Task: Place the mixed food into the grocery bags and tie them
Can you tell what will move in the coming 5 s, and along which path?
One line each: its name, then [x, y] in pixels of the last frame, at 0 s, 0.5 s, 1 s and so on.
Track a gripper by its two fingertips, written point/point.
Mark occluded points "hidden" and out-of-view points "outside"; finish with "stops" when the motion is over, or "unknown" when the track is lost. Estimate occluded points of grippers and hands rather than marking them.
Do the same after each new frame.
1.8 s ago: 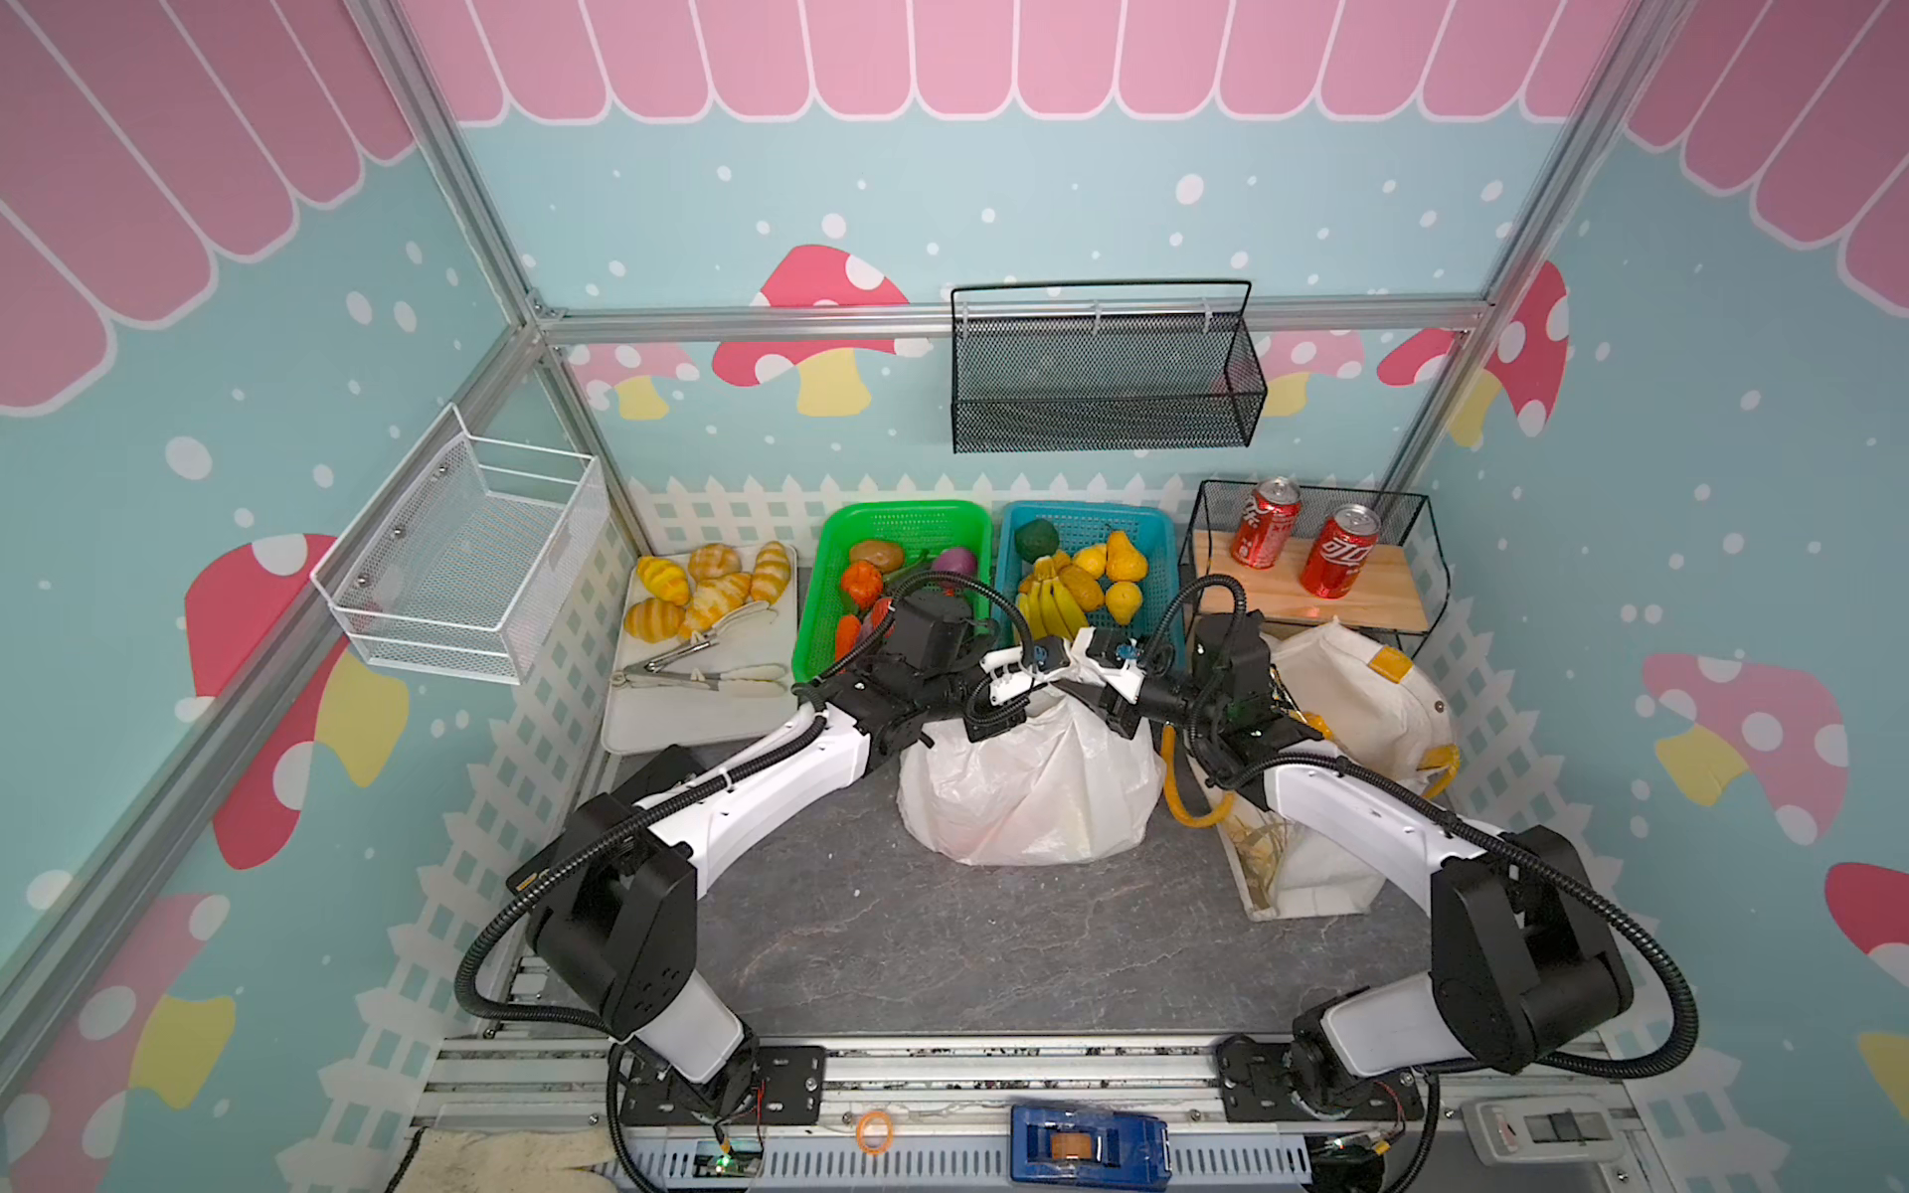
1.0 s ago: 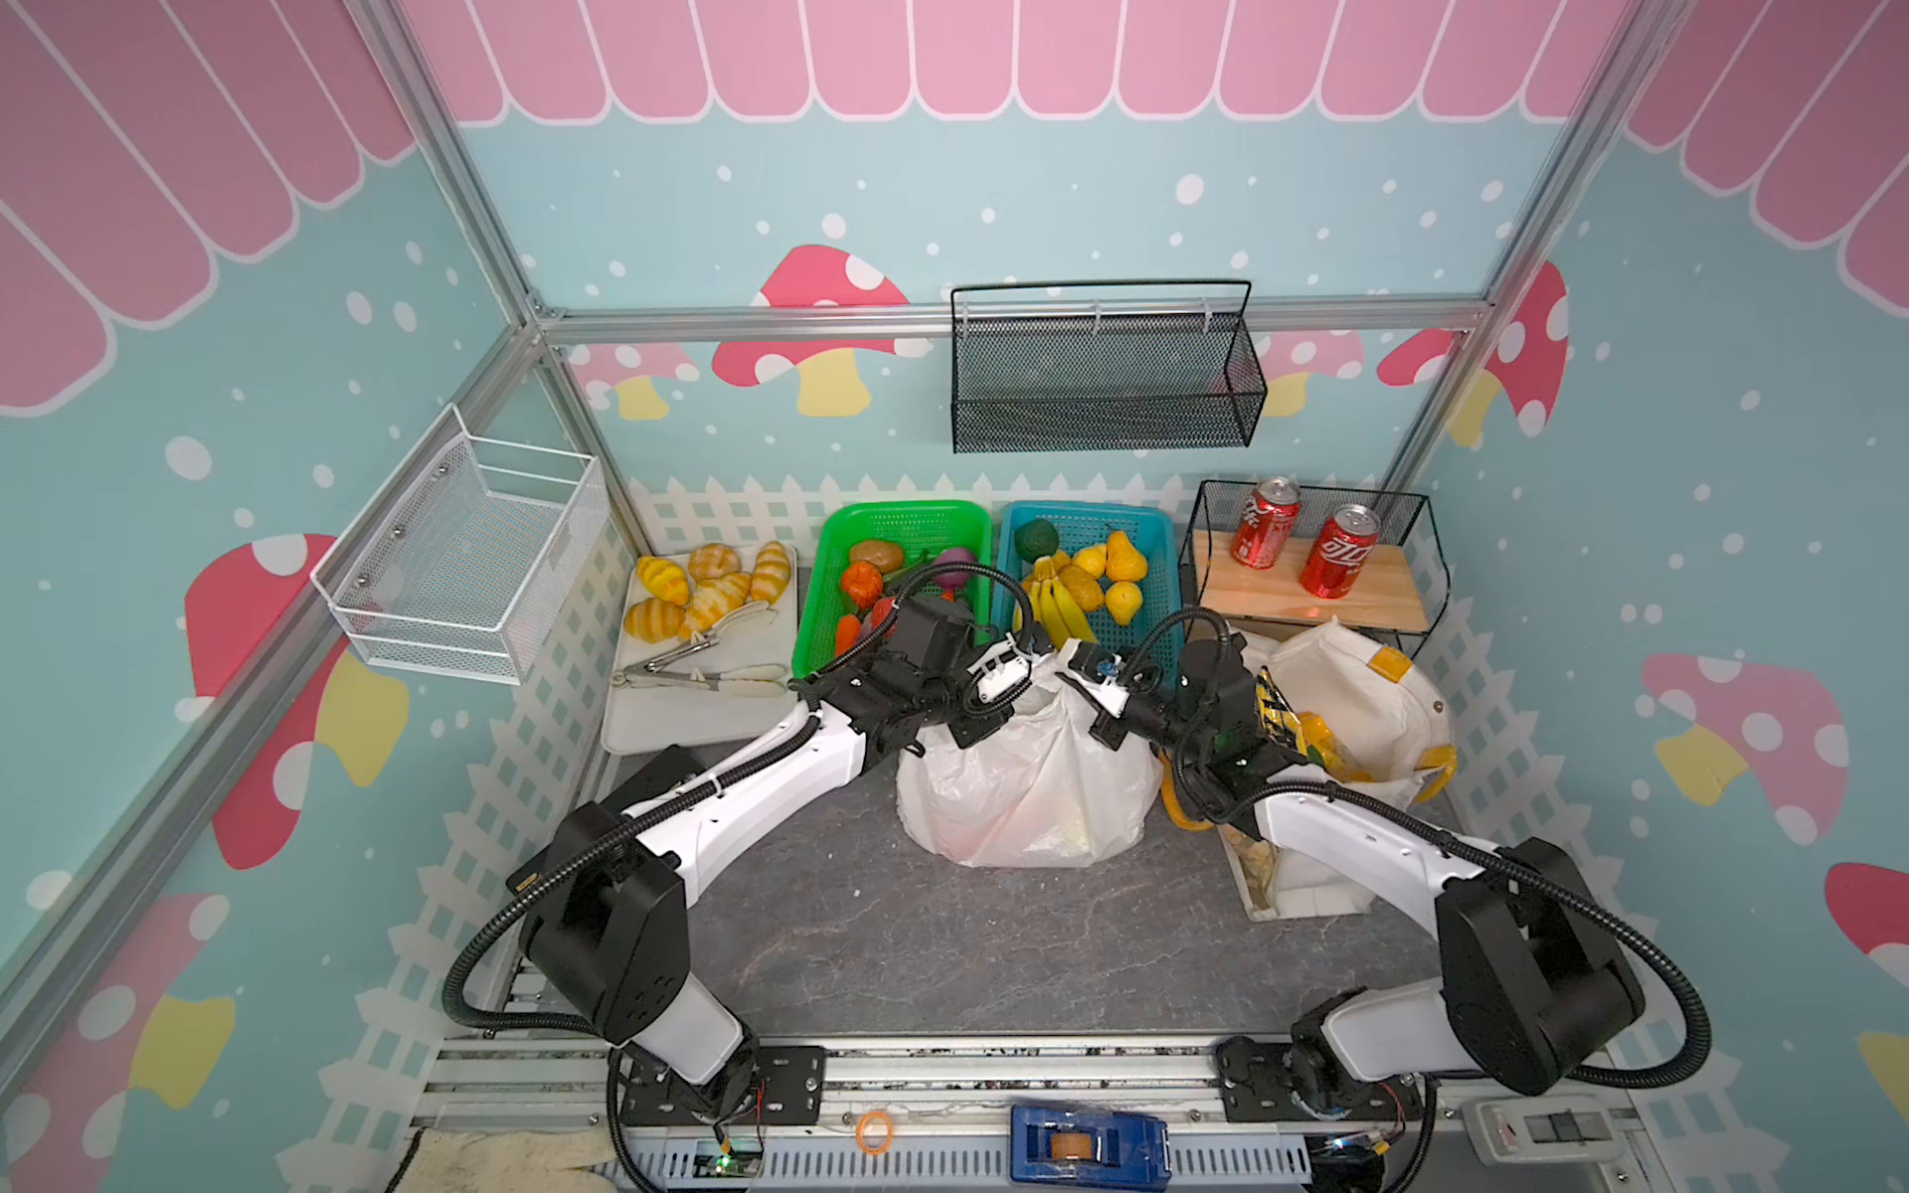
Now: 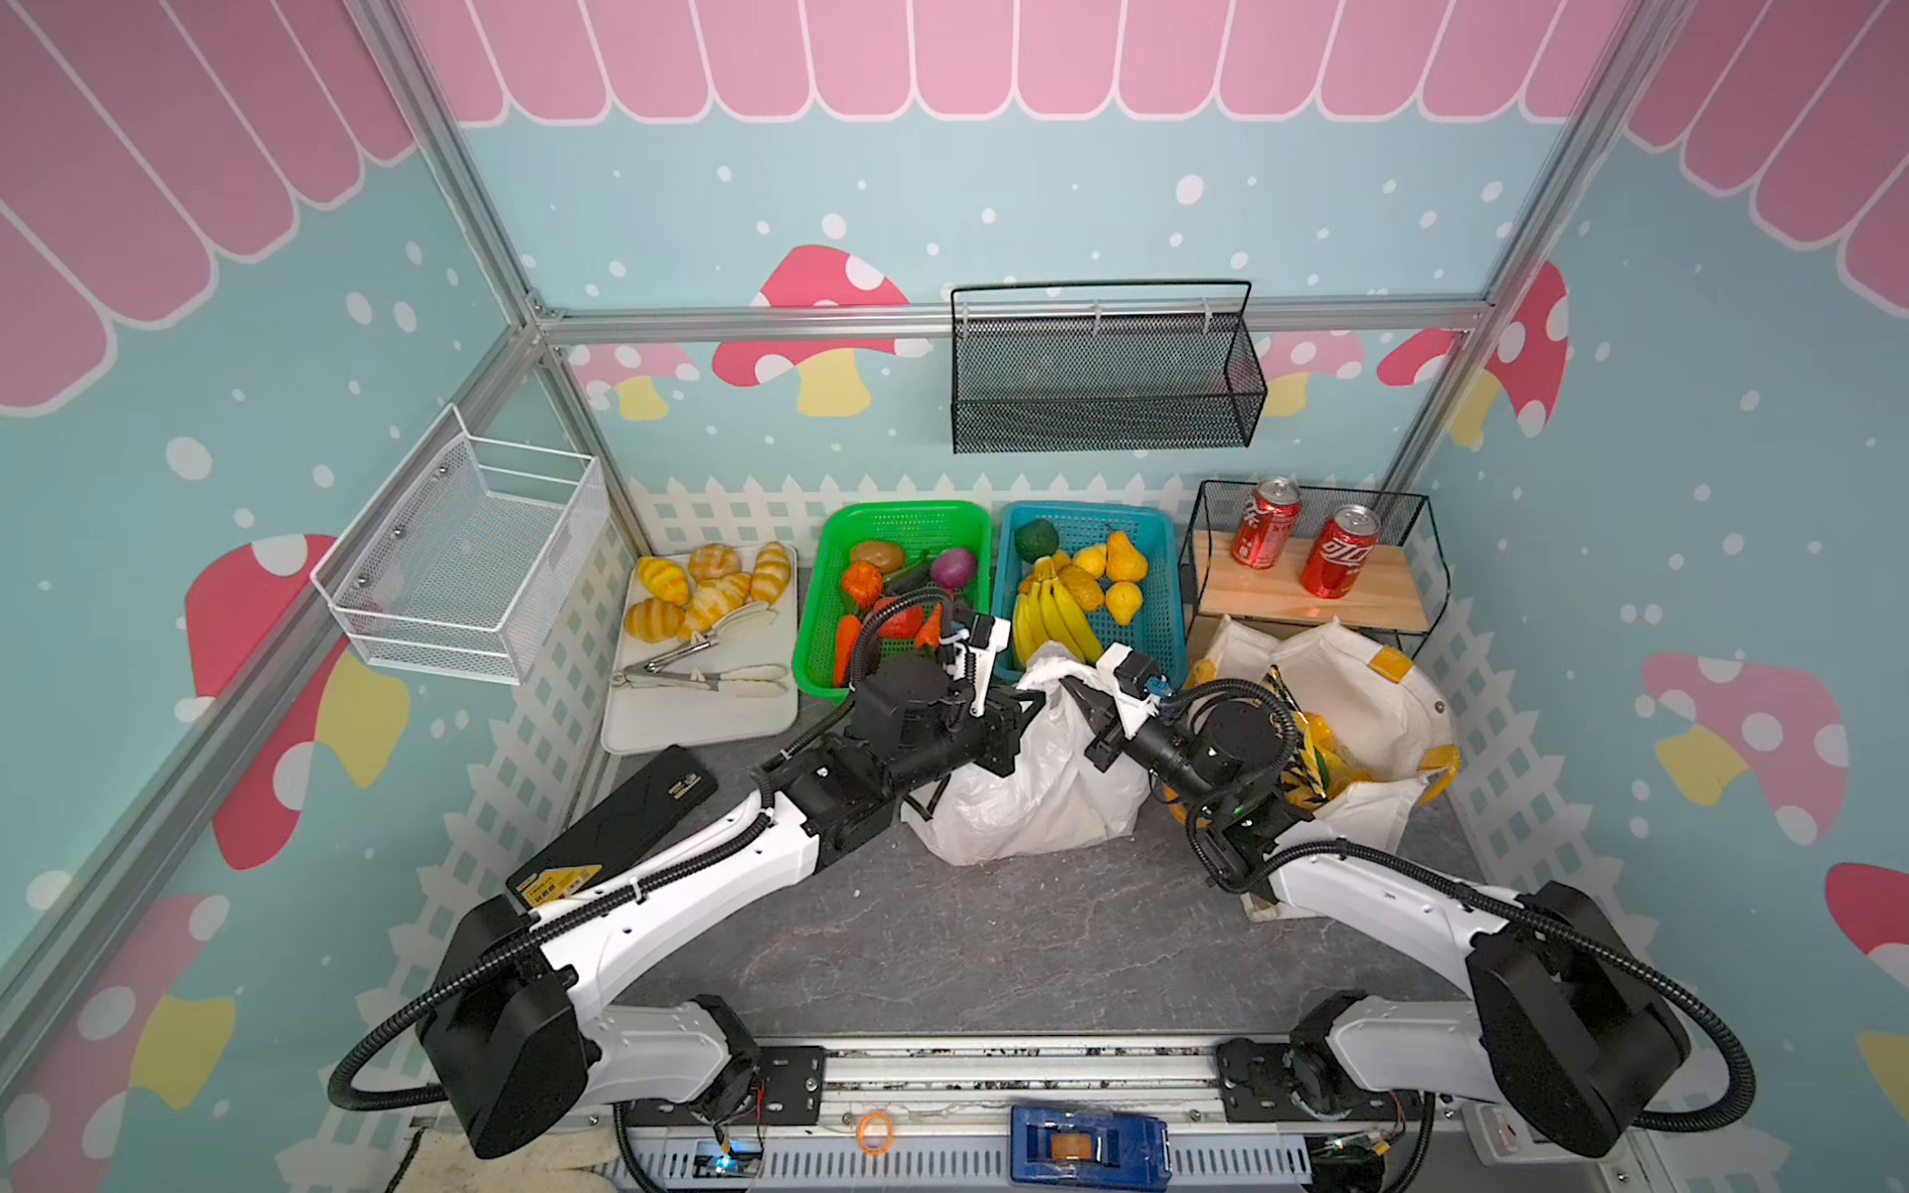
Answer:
white plastic bag: [1026, 767] [1026, 778] [1022, 790] [1018, 793] stops
robot's left gripper: [1043, 698]/[1044, 698] [1061, 699]/[1061, 699] [1013, 725]/[1040, 736] [1019, 758]/[1037, 767] [1047, 763]/[1074, 782] [958, 724]/[1004, 760] [932, 716]/[967, 737] [963, 706]/[988, 731] [988, 712]/[1002, 730] [997, 710]/[1003, 717] [991, 713]/[991, 714]
robot's right gripper: [1056, 669]/[1058, 668] [1036, 671]/[1037, 670] [1026, 684]/[1027, 682] [1014, 668]/[1015, 666] [1018, 701]/[1019, 699] [1017, 706]/[1018, 704] [1016, 710]/[1016, 707] [1015, 707]/[1016, 705] [1015, 705]/[1015, 703] stops

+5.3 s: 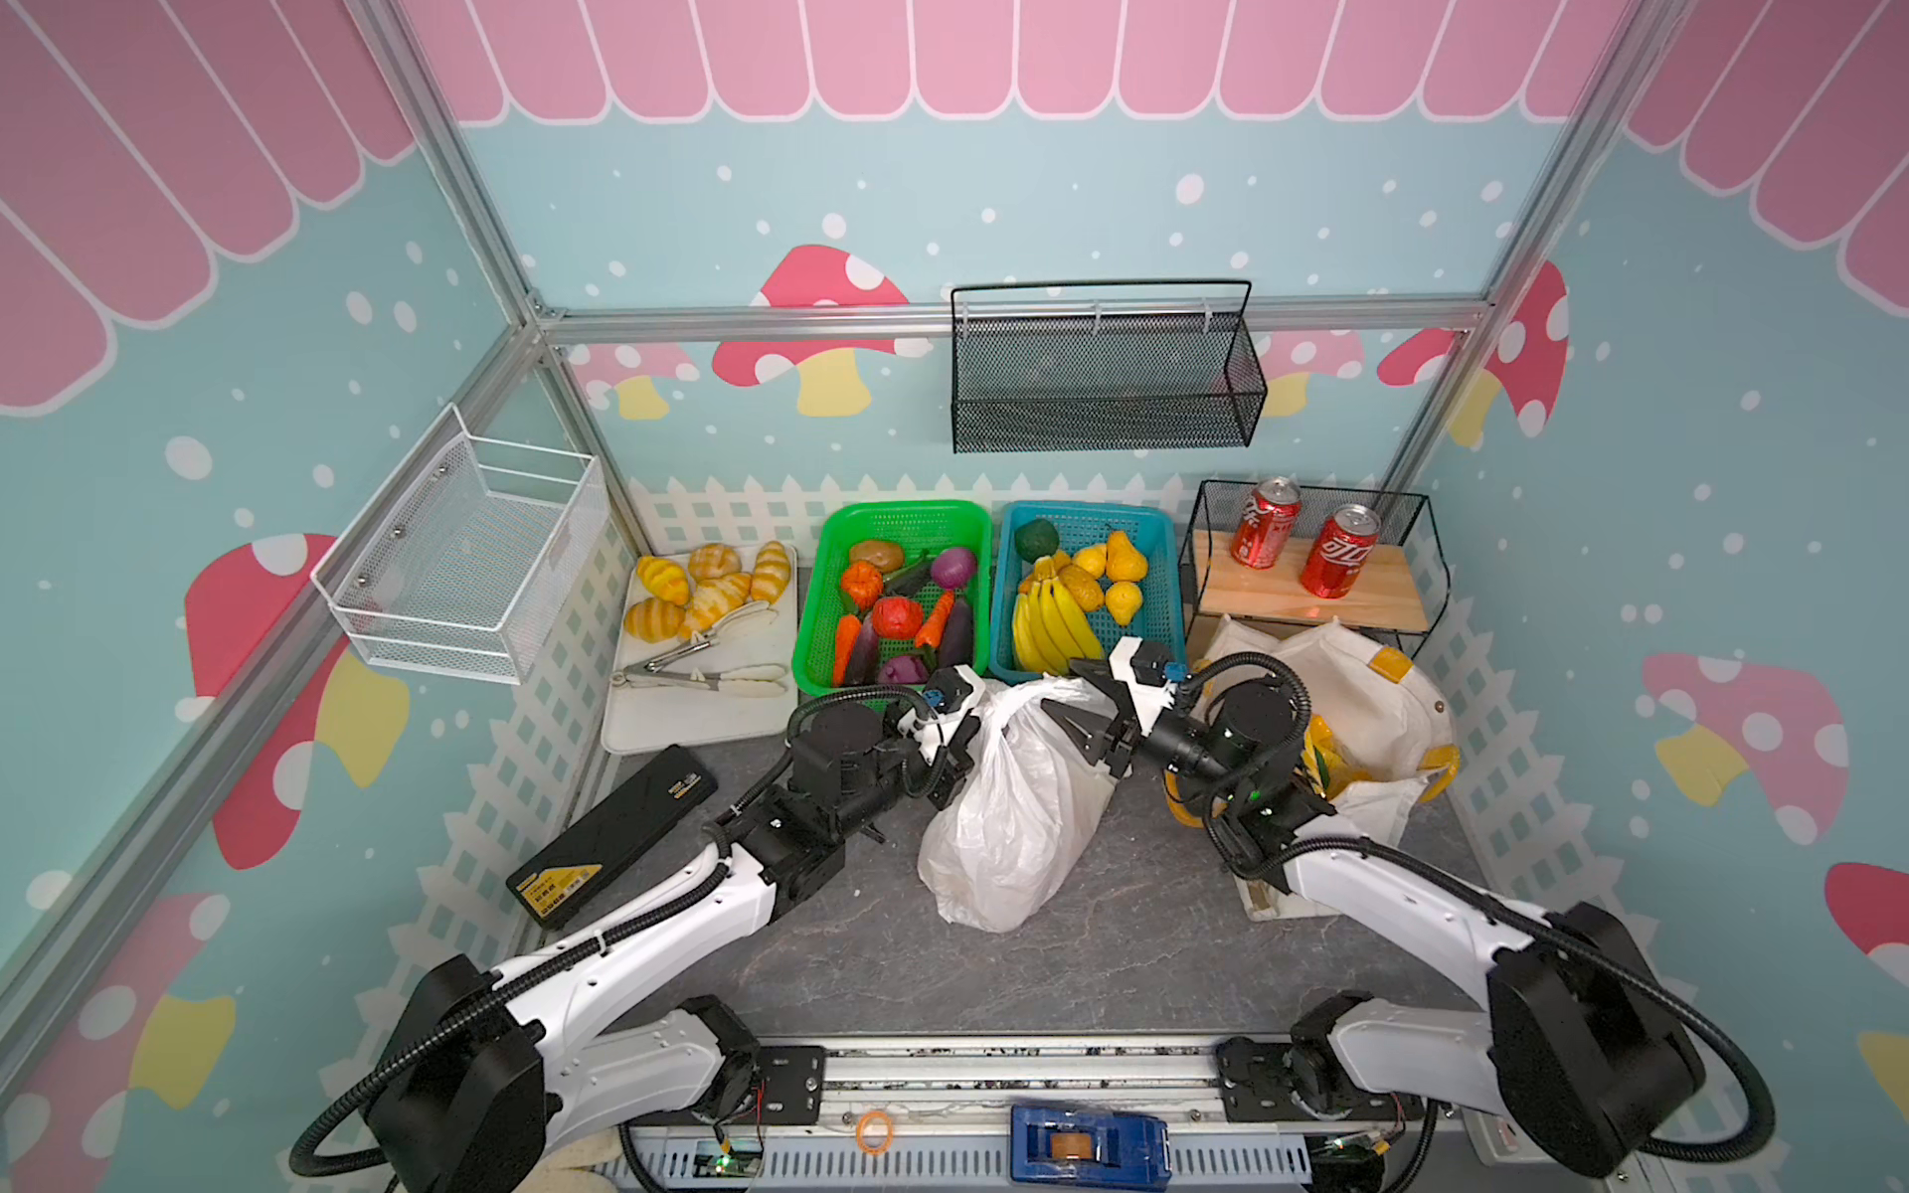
robot's left gripper: [989, 713]/[990, 713] [994, 716]/[994, 717] [997, 720]/[997, 721] [998, 721]/[998, 722] [997, 721]/[997, 721] [959, 708]/[960, 709] [884, 719]/[884, 719] [868, 733]/[869, 733] [870, 744]/[871, 744] [840, 734]/[884, 728] [823, 707]/[878, 700]
robot's right gripper: [1044, 701]/[1070, 664] [1080, 751]/[1101, 723] [1066, 730]/[1086, 700] [1061, 728]/[1074, 700] [1064, 701]/[1066, 699] [1090, 709]/[1091, 707] [1118, 748]/[1120, 747] [1118, 756]/[1120, 755] [1122, 766]/[1123, 766] [1114, 750]/[1141, 733] [1034, 723]/[1069, 661]

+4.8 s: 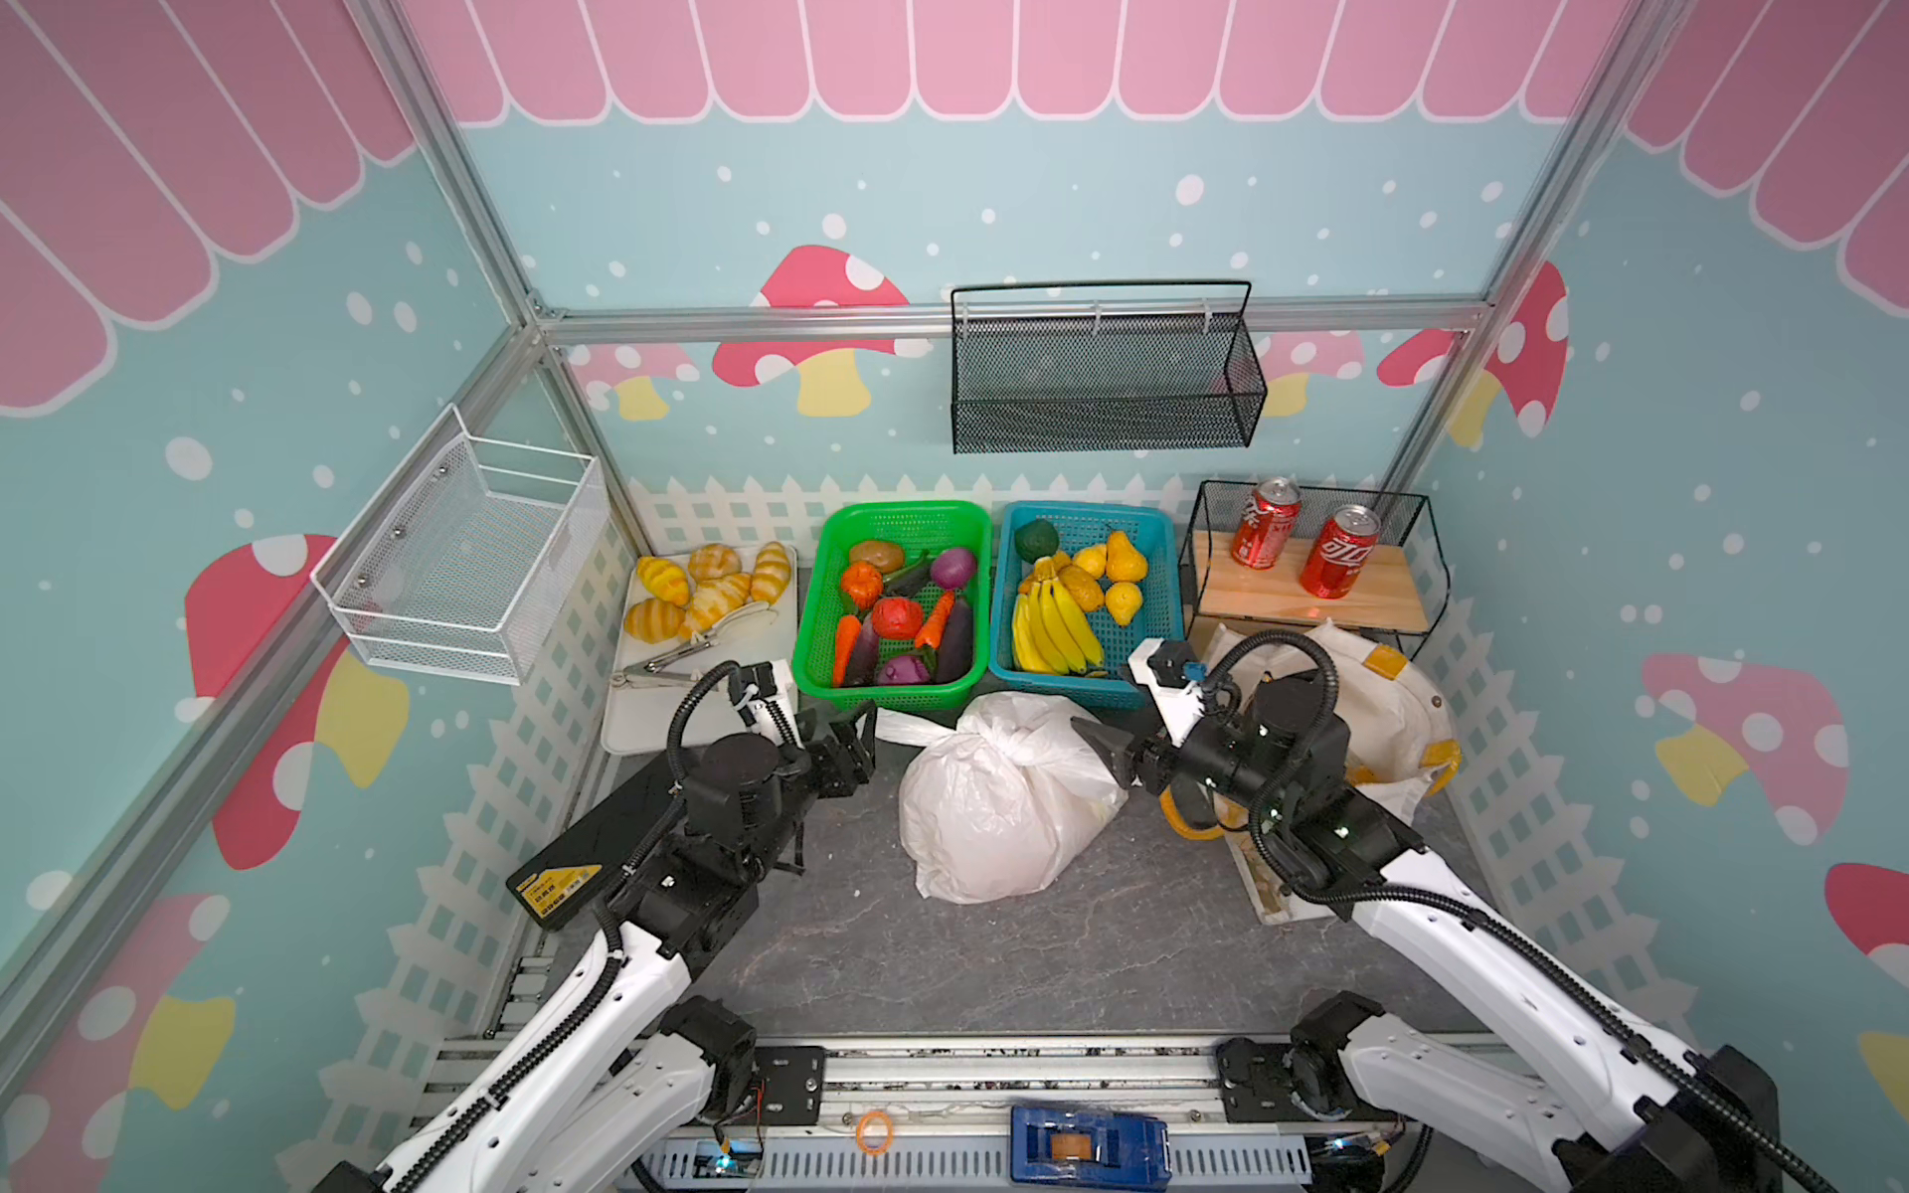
white plastic bag: [1008, 796] [1008, 796] [1008, 796] [1008, 800] [1008, 802] [991, 790] [961, 773] [932, 751] [905, 728] [860, 686] [973, 669]
canvas tote with yellow handles: [1327, 769] [1327, 769] [1327, 769] [1327, 769] [1327, 769] [1327, 769] [1325, 772] [1265, 786] [1191, 803] [1104, 813] [1087, 813]
robot's left gripper: [818, 713]/[872, 705] [837, 717]/[891, 712] [961, 702]/[1032, 740] [989, 721]/[1041, 777] [1006, 760]/[1022, 777] [979, 754]/[980, 754] [946, 726]/[947, 726] [921, 706]/[922, 706] [885, 683]/[885, 683] [818, 640]/[819, 640] [877, 613]/[877, 613]
robot's right gripper: [1073, 720]/[1116, 671] [1011, 733]/[1039, 673] [1091, 686]/[1147, 647] [1130, 685]/[1193, 654] [1140, 681]/[1205, 655] [1196, 672]/[1267, 660] [1159, 761]/[1209, 747] [1158, 777]/[1160, 776] [1063, 761]/[1065, 760] [958, 756]/[973, 747] [1080, 670]/[1122, 648]

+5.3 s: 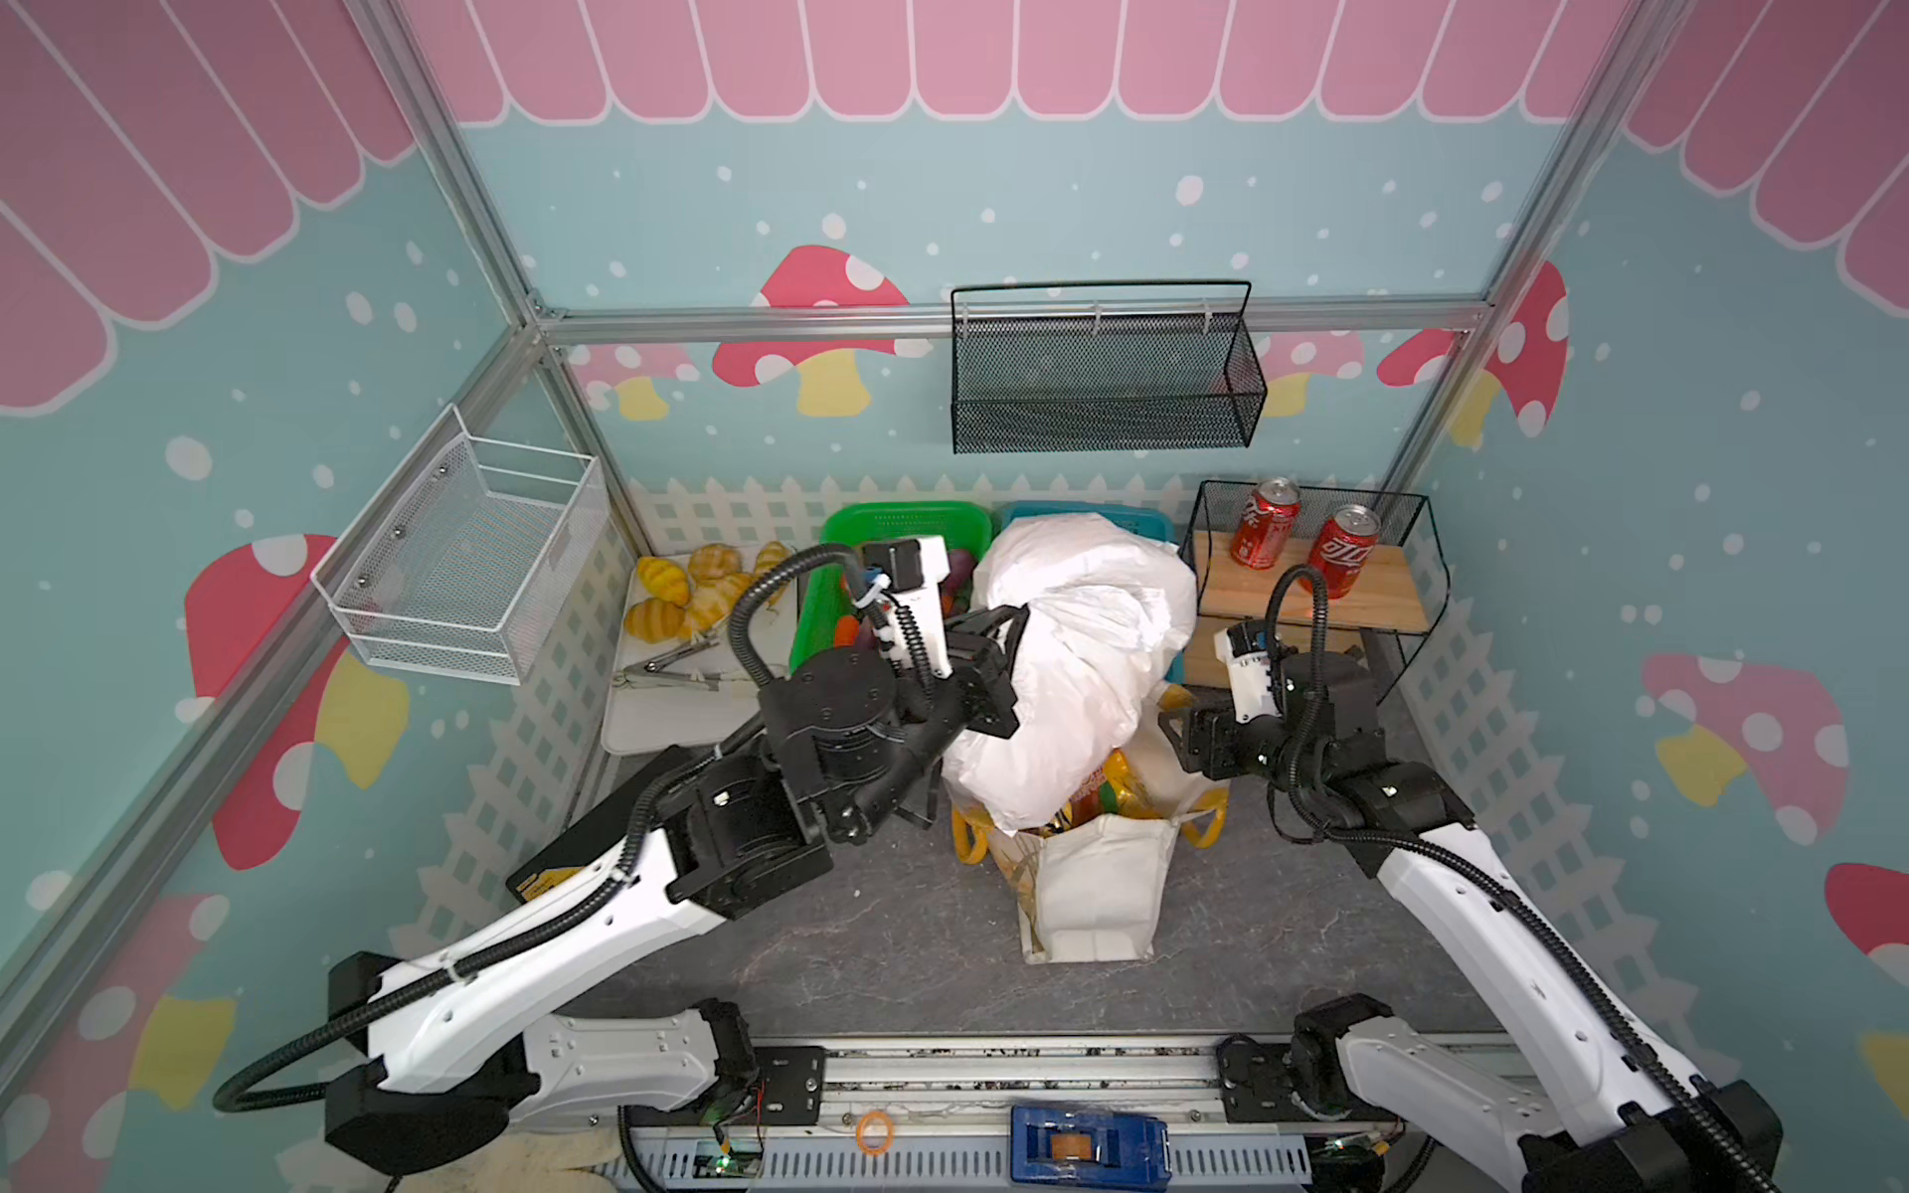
white plastic bag: [1065, 662] [1136, 644] [1165, 657] [1152, 695] [1138, 730] [1144, 740] [1151, 740] [1139, 756] [1125, 780] stops
canvas tote with yellow handles: [1089, 811] [1093, 811] [1097, 811] [1102, 811] [1106, 812] [1107, 814] [1110, 814] [1116, 814] [1126, 815] [1139, 816] [1147, 813]
robot's left gripper: [1021, 606]/[1022, 606] [1125, 596]/[1126, 596] [1133, 572]/[1134, 572] [1115, 688]/[1115, 688] [1098, 743]/[1099, 744] [1127, 766]/[1133, 771] [1109, 687]/[1161, 732] [1175, 666]/[1225, 707] [1125, 749]/[1160, 791] [1152, 749]/[1185, 792] [1167, 708]/[1214, 757]
robot's right gripper: [1161, 717]/[1212, 709] [1202, 743]/[1207, 743] [1200, 742]/[1202, 742] [1200, 739]/[1202, 739] [1207, 722]/[1209, 723] [1219, 723]/[1221, 724] [1218, 722]/[1220, 722] [1215, 723]/[1217, 723] [1235, 717]/[1237, 717] [1240, 711]/[1242, 712] [1251, 715]/[1252, 715]

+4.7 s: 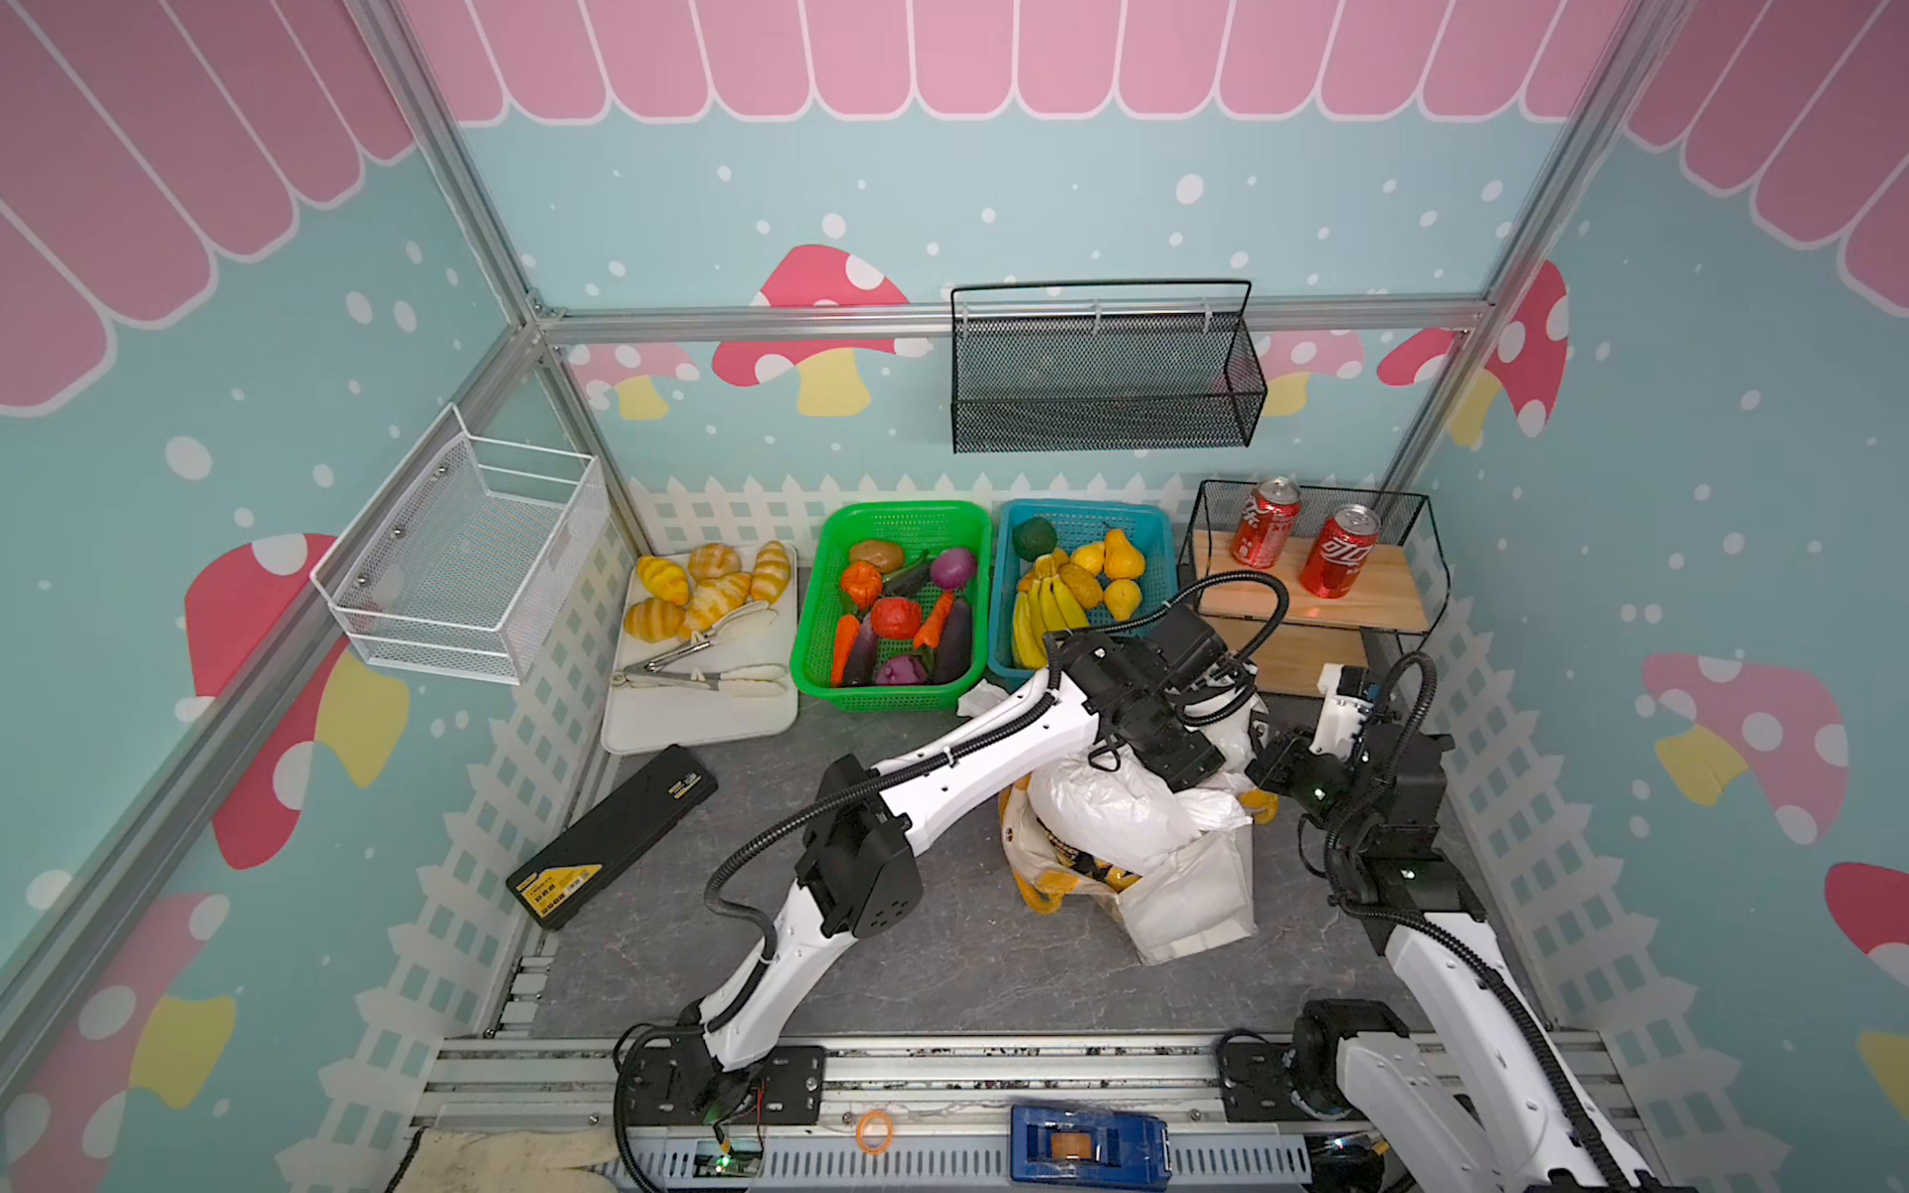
white plastic bag: [1127, 787] [1130, 790] [1131, 788] [1139, 782] [1123, 776] [1091, 759] [1058, 769] [1065, 763] [1045, 768] stops
canvas tote with yellow handles: [1145, 814] [1148, 812] [1148, 811] [1157, 808] [1149, 814] [1123, 814] [1099, 820] [1078, 818] stops
robot's left gripper: [1171, 737]/[1208, 782] [1126, 655]/[1188, 706] [971, 805]/[1024, 818] [1036, 790]/[1037, 790] [1036, 783]/[1037, 783] [994, 770]/[995, 770] [973, 762]/[974, 762] [939, 754]/[940, 754] stops
robot's right gripper: [1244, 714]/[1246, 715] [1256, 717]/[1257, 718] [1259, 718]/[1260, 719] [1281, 653]/[1333, 653] [1094, 766]/[1132, 735] [1092, 767]/[1121, 754] [1027, 793]/[1058, 770] [1085, 727]/[1126, 700] [1074, 775]/[1091, 767] [1054, 735]/[1092, 704] [967, 728]/[980, 713]

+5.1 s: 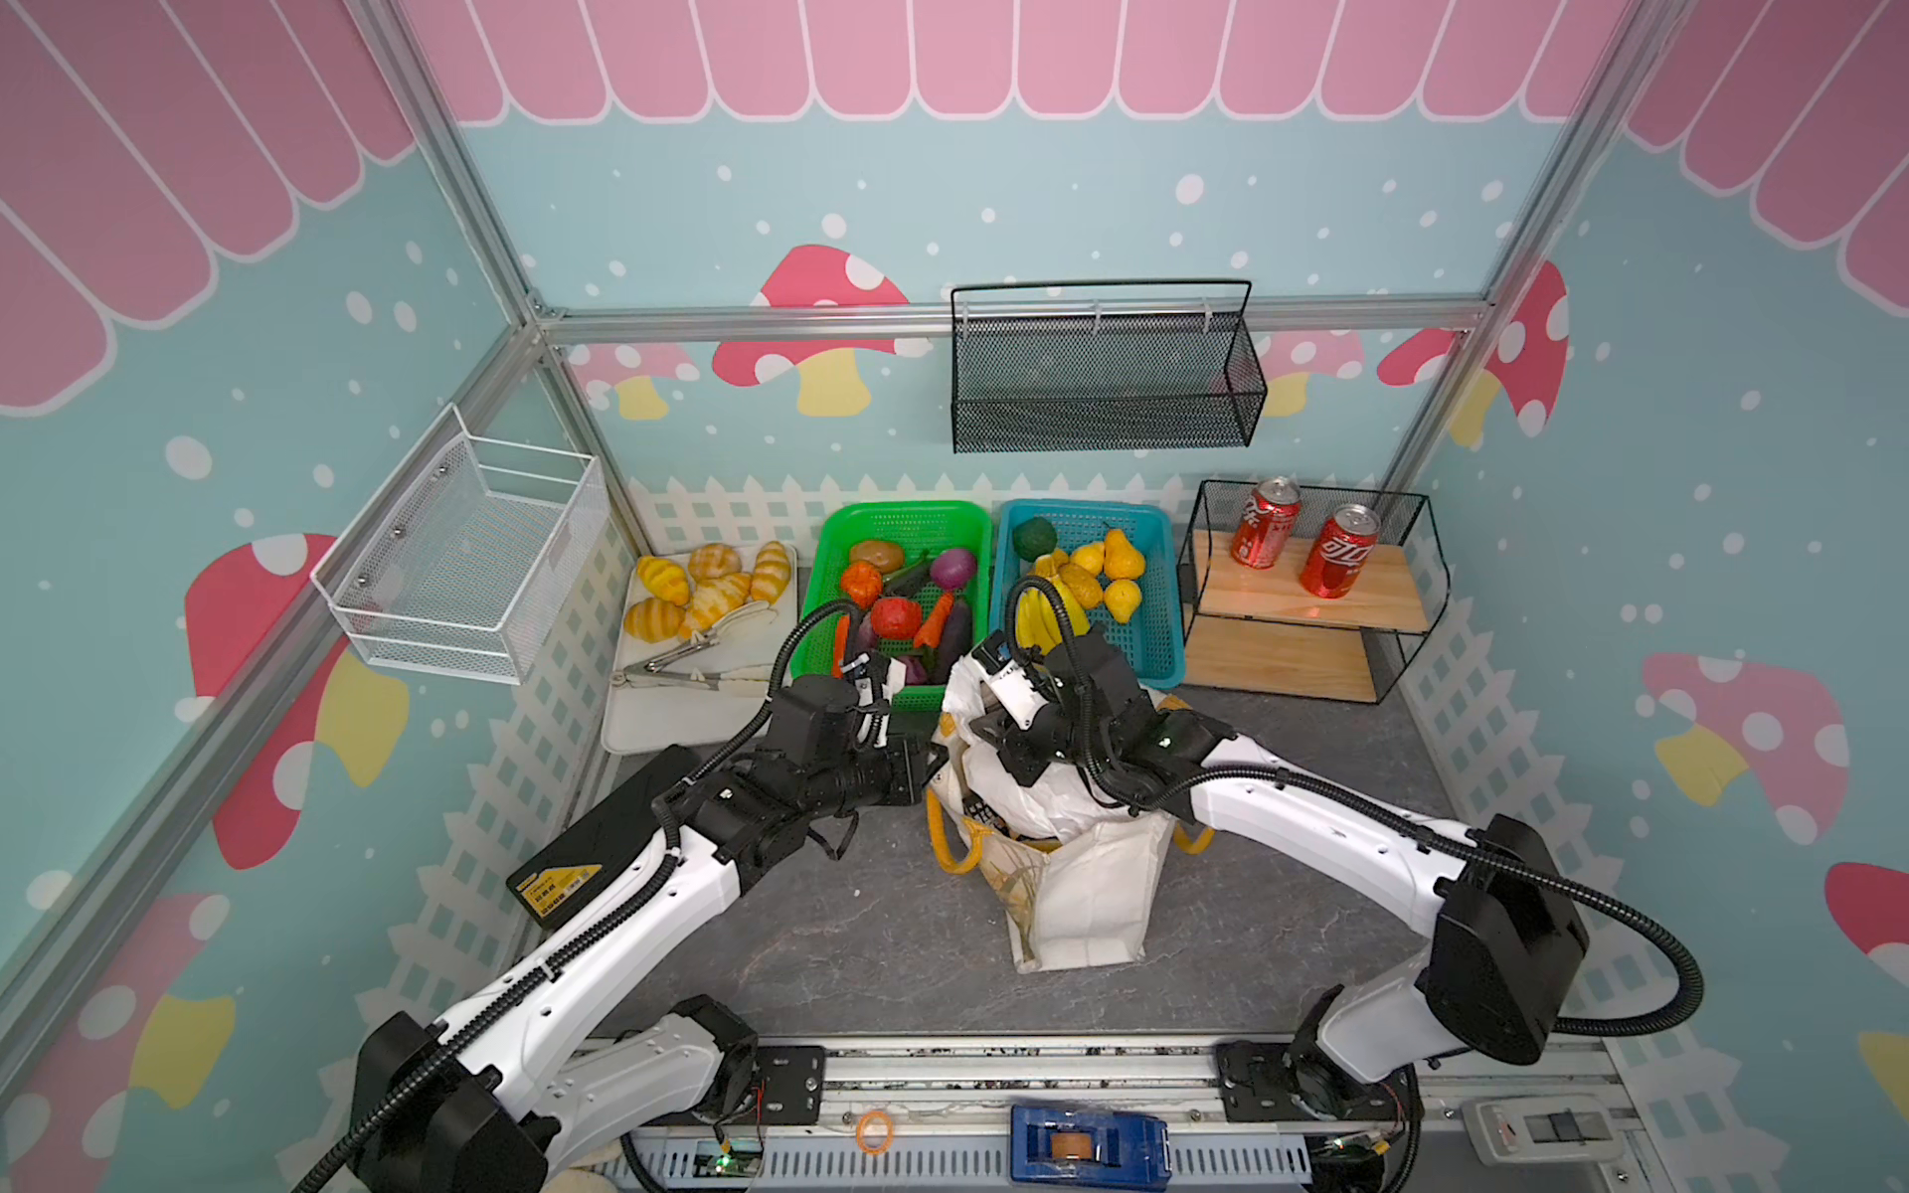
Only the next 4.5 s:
robot's left gripper: [944, 753]/[944, 753] [946, 751]/[946, 751] [925, 743]/[925, 742] [913, 734]/[913, 734] [915, 736]/[916, 735] [872, 720]/[914, 710] [710, 726]/[787, 697] [724, 724]/[795, 705] stops
robot's right gripper: [972, 726]/[981, 717] [998, 754]/[1000, 753] [995, 772]/[1021, 745] [1093, 713]/[1124, 695] [1047, 768]/[1065, 756] [1133, 665]/[1200, 639] [1268, 710]/[1351, 722] [1243, 723]/[1322, 728] stops

